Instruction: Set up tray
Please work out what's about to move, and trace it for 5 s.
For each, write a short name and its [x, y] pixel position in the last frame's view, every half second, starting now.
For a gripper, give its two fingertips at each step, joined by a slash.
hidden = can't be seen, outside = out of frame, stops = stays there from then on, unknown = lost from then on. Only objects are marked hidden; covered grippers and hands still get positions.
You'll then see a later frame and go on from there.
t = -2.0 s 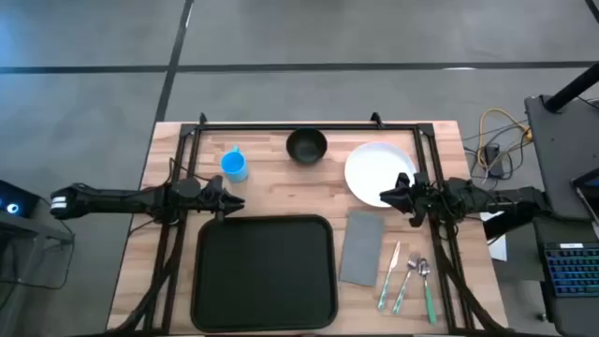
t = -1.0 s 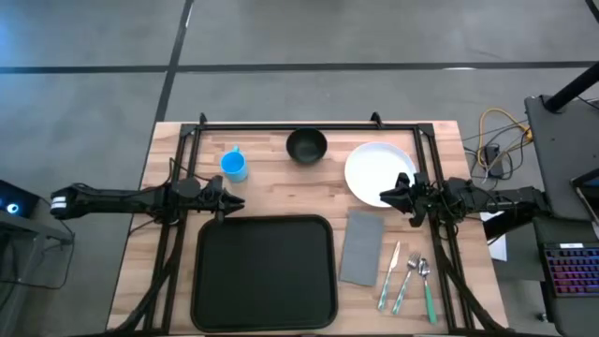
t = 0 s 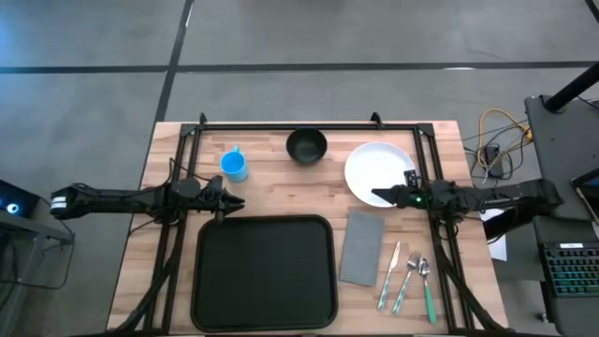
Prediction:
white plate: [380, 174] [380, 174] [380, 174] [377, 173] [371, 170] [357, 183] [325, 214] [296, 237] [279, 253] [267, 269] [258, 281]
robot's right gripper: [371, 191]/[371, 191] [366, 196]/[369, 194] [358, 204]/[366, 193] [357, 200]/[363, 193] [359, 197]/[359, 196] [347, 202]/[347, 202] [328, 238]/[328, 238] [315, 277]/[315, 277] [298, 305]/[298, 305] [284, 313]/[284, 312] [290, 314]/[285, 306]

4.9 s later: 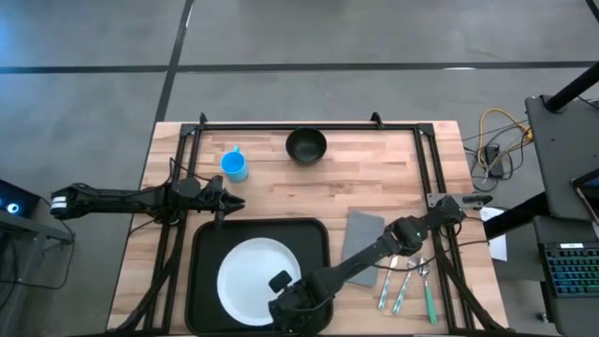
blue mug: [234, 165] [234, 165] [234, 165] [234, 165] [234, 165] [234, 165] [234, 165] [234, 165] [224, 174] [207, 189] [198, 200]
robot's left gripper: [244, 204]/[245, 207] [244, 204]/[245, 207] [244, 203]/[245, 205] [247, 187]/[246, 188] [234, 175]/[236, 181] [213, 147]/[221, 153] [216, 153]/[223, 158] [222, 155]/[228, 160] [221, 161]/[221, 161] [199, 181]/[200, 181] [191, 196]/[191, 196]
robot's right gripper: [290, 315]/[285, 308] [293, 287]/[287, 276] [306, 232]/[307, 221] [308, 206]/[311, 195] [307, 202]/[311, 192] [308, 212]/[312, 201] [310, 214]/[314, 204] [311, 215]/[316, 205] [311, 214]/[316, 204] [313, 214]/[319, 206] [319, 218]/[322, 212]

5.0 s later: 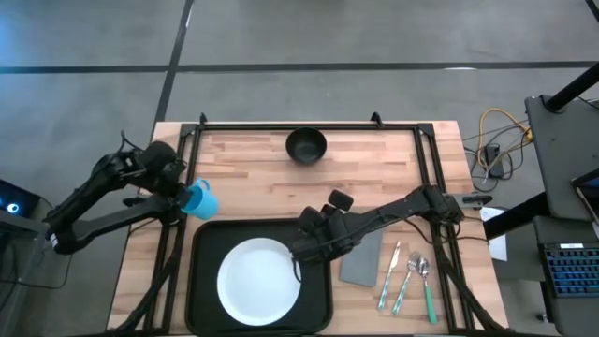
blue mug: [198, 200] [212, 211] [218, 223] [213, 234] [216, 239] [216, 241] stops
robot's left gripper: [191, 196]/[191, 196] [219, 193]/[219, 193] [210, 218]/[210, 218] [204, 231]/[204, 231] [210, 237]/[210, 237] [207, 238]/[207, 239] [205, 240]/[205, 240] [202, 237]/[208, 242] [211, 231]/[215, 238] [219, 222]/[224, 229] [217, 193]/[221, 200]
robot's right gripper: [319, 218]/[322, 212] [320, 222]/[323, 217] [320, 222]/[323, 218] [323, 222]/[325, 218] [326, 221]/[328, 217] [339, 214]/[342, 210] [332, 217]/[337, 211] [329, 219]/[337, 209] [317, 219]/[322, 207] [311, 210]/[316, 198] [308, 179]/[310, 168]

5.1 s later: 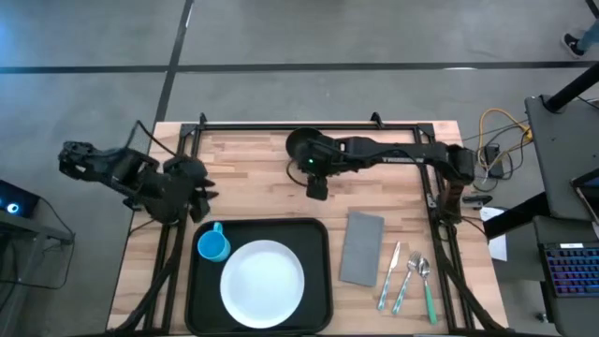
black bowl: [306, 146] [306, 146] [306, 146] [306, 146] [299, 153] [283, 197] [273, 250] [267, 273] [268, 283] [265, 281] [262, 275]
robot's left gripper: [215, 186]/[219, 194] [223, 174]/[227, 181] [228, 172]/[234, 179] [228, 172]/[234, 179] [223, 170]/[228, 177] [216, 170]/[220, 177] [212, 174]/[215, 182] stops
robot's right gripper: [308, 177]/[310, 166] [301, 170]/[301, 159] [302, 172]/[303, 162] [303, 167]/[303, 164] [297, 174]/[297, 174] [297, 228]/[297, 228] [290, 270]/[290, 270] [284, 293]/[284, 293] [285, 302]/[285, 302] [284, 302]/[279, 297] [285, 277]/[282, 267]

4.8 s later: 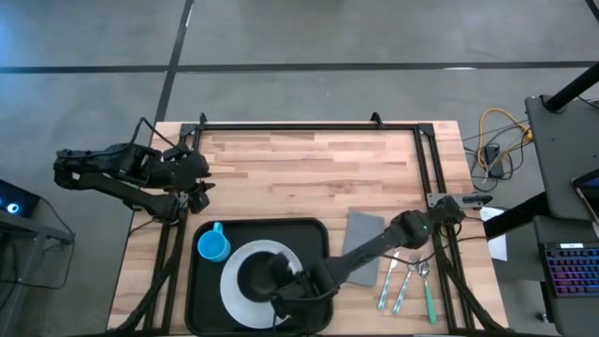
black bowl: [262, 276] [262, 272] [262, 272] [262, 273] [261, 276] [259, 281] [256, 286] stops
robot's right gripper: [283, 289]/[277, 282] [294, 269]/[297, 258] [291, 235]/[297, 231] [276, 246]/[279, 242] [272, 250]/[273, 247] [271, 259]/[273, 256] [278, 265]/[279, 262] [290, 285]/[292, 281] [310, 272]/[312, 269] [303, 278]/[304, 274] [317, 269]/[319, 267]

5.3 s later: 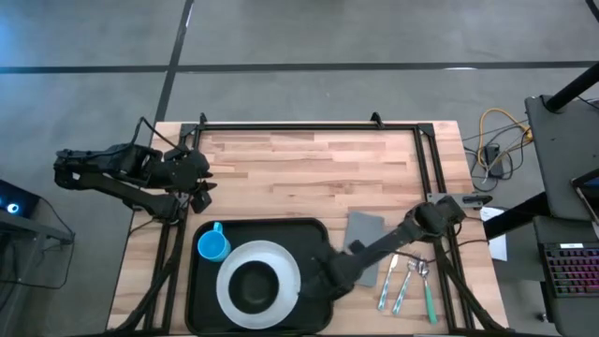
white plate: [258, 285] [258, 285] [258, 285] [258, 285] [258, 285] [258, 285] [258, 285] [256, 285] [250, 285] stops
black bowl: [253, 287] [253, 287] [253, 287] [253, 287] [253, 287] [253, 287] [253, 287] [250, 288] [244, 288] stops
gray napkin: [361, 248] [361, 248] [361, 248] [364, 247] [367, 247] [351, 252] [323, 266] [315, 277] [310, 275] stops
robot's right gripper: [337, 265]/[339, 263] [350, 262]/[363, 259] [341, 257]/[356, 254] [342, 259]/[357, 257] [357, 259]/[362, 259] [339, 263]/[340, 263] [314, 275]/[314, 275] [300, 292]/[300, 292] [297, 287]/[298, 286] [292, 297]/[298, 291] [328, 285]/[339, 282]

